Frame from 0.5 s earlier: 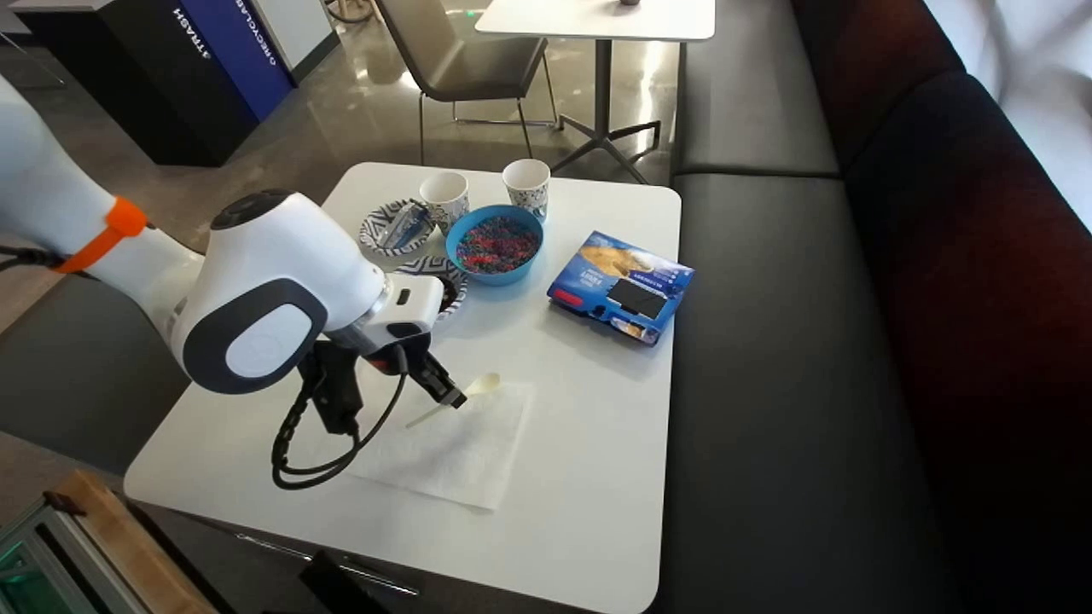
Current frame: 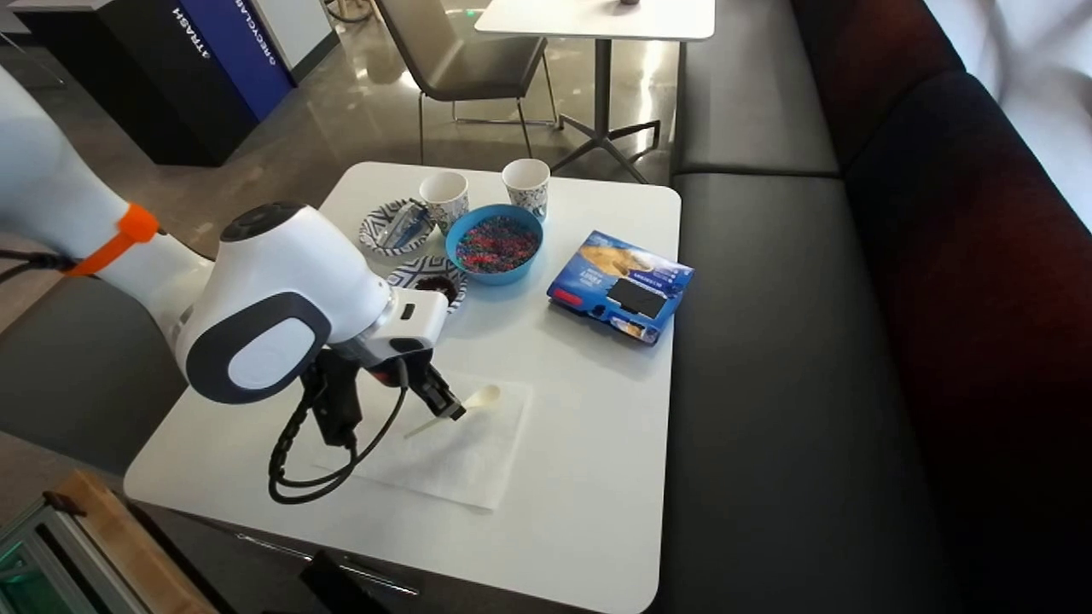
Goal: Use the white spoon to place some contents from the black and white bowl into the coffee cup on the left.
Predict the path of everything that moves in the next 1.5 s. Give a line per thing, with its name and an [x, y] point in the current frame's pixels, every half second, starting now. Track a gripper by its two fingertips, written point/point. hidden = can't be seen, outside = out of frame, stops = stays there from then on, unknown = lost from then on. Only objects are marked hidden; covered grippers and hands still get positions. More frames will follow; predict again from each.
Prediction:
gripper: [457, 415]/[454, 410] [462, 420]/[448, 403] [449, 402]/[417, 372] [427, 356]/[386, 330]

